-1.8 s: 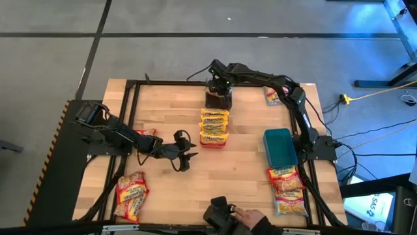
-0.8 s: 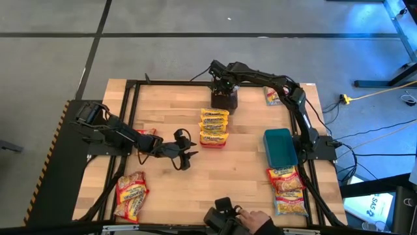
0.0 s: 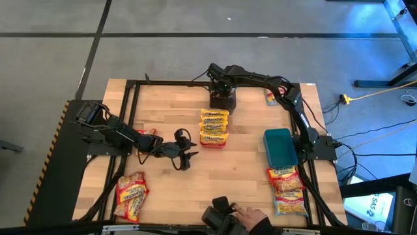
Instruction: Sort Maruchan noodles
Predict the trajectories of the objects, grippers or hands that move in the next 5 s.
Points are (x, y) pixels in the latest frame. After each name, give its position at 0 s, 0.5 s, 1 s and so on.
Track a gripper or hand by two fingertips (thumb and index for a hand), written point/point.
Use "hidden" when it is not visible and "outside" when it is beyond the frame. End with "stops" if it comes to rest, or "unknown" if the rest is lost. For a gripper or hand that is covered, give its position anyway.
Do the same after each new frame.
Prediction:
blue noodle packet: (290, 202) (290, 202) (290, 202) (290, 202) (290, 202) (290, 202) (290, 202) (273, 200) (254, 197) (247, 193) (232, 181)
robot's left gripper: (197, 146)/(199, 152) (197, 147)/(199, 154) (197, 147)/(199, 154) (198, 150)/(200, 156) (200, 158)/(200, 166) (201, 163)/(202, 171) (199, 175)/(199, 182) (199, 180)/(199, 188) stops
robot's right gripper: (222, 94)/(222, 91) (221, 91)/(220, 83) (219, 84)/(219, 76) (221, 88)/(222, 79) (238, 119)/(239, 110) (262, 156)/(263, 147) (284, 206)/(285, 198) (275, 209)/(276, 207) (244, 194)/(244, 192) (253, 202)/(252, 200) (222, 174)/(222, 172)

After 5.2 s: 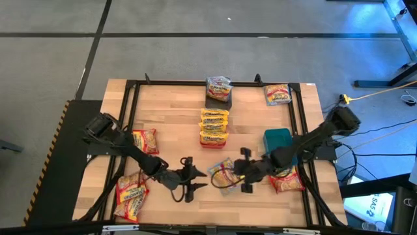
blue noodle packet: (225, 176) (227, 176) (229, 177) (228, 177) (227, 177) (227, 173) (222, 143) (218, 96) (219, 89) (220, 92) (222, 95)
robot's left gripper: (207, 177)/(207, 185) (220, 181)/(220, 188) (219, 180)/(219, 187) (219, 180)/(219, 187) (219, 179)/(219, 187) (208, 181)/(208, 189) (195, 171)/(194, 178) (197, 153)/(197, 161) (197, 150)/(198, 157) stops
robot's right gripper: (231, 172)/(231, 171) (240, 171)/(242, 166) (236, 175)/(239, 166) (232, 176)/(235, 169) (224, 180)/(227, 173) (226, 179)/(226, 176) (222, 148)/(222, 144) (220, 93)/(221, 89) (221, 89)/(221, 85) (222, 95)/(222, 91) (223, 101)/(223, 97)

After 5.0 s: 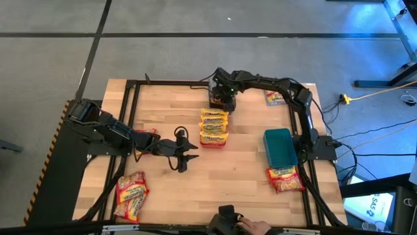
blue noodle packet: (278, 95) (278, 95) (278, 95) (278, 95) (278, 95) (278, 95) (278, 95) (278, 95) (265, 102) (250, 123) (244, 142)
human hand: (237, 224)/(240, 218) (230, 222)/(235, 213) (240, 223)/(236, 208) outside outside outside outside outside outside outside outside
robot's right gripper: (223, 101)/(223, 97) (220, 101)/(220, 94) (220, 95)/(220, 85) (221, 97)/(220, 87) (234, 97)/(236, 86) (263, 91)/(270, 83) (275, 86)/(275, 86) (278, 89)/(278, 89) (264, 98)/(264, 98) (247, 120)/(247, 120) (245, 142)/(245, 142)

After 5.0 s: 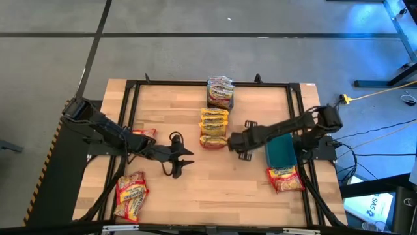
blue noodle packet: (244, 142) (242, 163) (227, 177) (223, 180) (222, 180) (223, 180) (222, 181) (218, 181) (219, 181) (217, 179) (215, 163)
robot's left gripper: (194, 154)/(195, 161) (190, 164)/(190, 171) (194, 173)/(194, 181) (208, 182)/(208, 190) (217, 180)/(217, 187) (216, 179)/(216, 187) (216, 179)/(216, 187) (208, 180)/(208, 187) (208, 178)/(209, 186) (208, 178)/(209, 186) (194, 181)/(193, 189)
robot's right gripper: (245, 142)/(245, 142) (239, 161)/(239, 161) (221, 178)/(221, 178) (224, 179)/(224, 179) (235, 180)/(236, 178) (229, 183)/(235, 173) (220, 184)/(225, 175) (219, 184)/(222, 177) (217, 182)/(219, 176) (215, 180)/(216, 175) (216, 174)/(216, 170)

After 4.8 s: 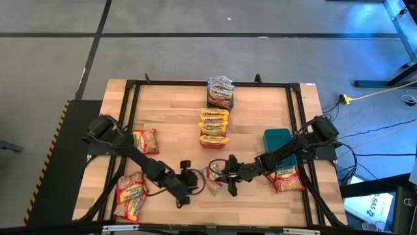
blue noodle packet: (216, 178) (214, 142) (222, 99) (221, 97) (220, 100) (220, 102) stops
red noodle packet: (285, 180) (285, 180) (285, 180) (285, 180) (285, 180) (285, 180) (285, 180) (285, 180) (285, 180) (285, 180) (278, 184)
robot's left gripper: (199, 180)/(199, 187) (194, 178)/(193, 186) (199, 166)/(198, 173) (201, 160)/(201, 167) (201, 160)/(201, 167) (201, 160)/(201, 167) (201, 161)/(201, 169) (201, 161)/(201, 169) (201, 167)/(201, 175) (201, 170)/(200, 178) (200, 173)/(199, 181)
robot's right gripper: (215, 179)/(216, 176) (219, 146)/(219, 142) (227, 101)/(228, 97) (227, 97)/(227, 94) (225, 103)/(225, 99) (224, 106)/(224, 103) (223, 104)/(222, 95) (225, 103)/(225, 94) (255, 163)/(254, 154) (287, 186)/(289, 177) (284, 190)/(286, 182)

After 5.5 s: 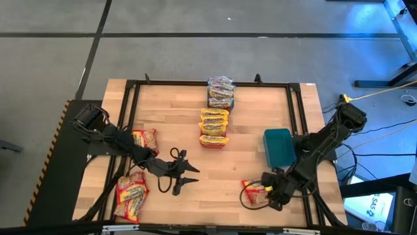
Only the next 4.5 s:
red noodle packet: (260, 191) (236, 185) (224, 164) (224, 164) (226, 164) (227, 164) (227, 164) (226, 166) stops
robot's left gripper: (200, 172)/(199, 180) (201, 172)/(200, 180) (216, 180)/(215, 187) (215, 169)/(217, 176) (210, 160)/(213, 167) (216, 168)/(217, 176) stops
robot's right gripper: (266, 195)/(267, 187) (244, 189)/(244, 181) (231, 170)/(232, 162) (237, 158)/(239, 150) (234, 183)/(234, 175) (231, 159)/(233, 151) (229, 155)/(231, 148) (227, 161)/(230, 153) (225, 167)/(228, 161) (224, 168)/(225, 165)

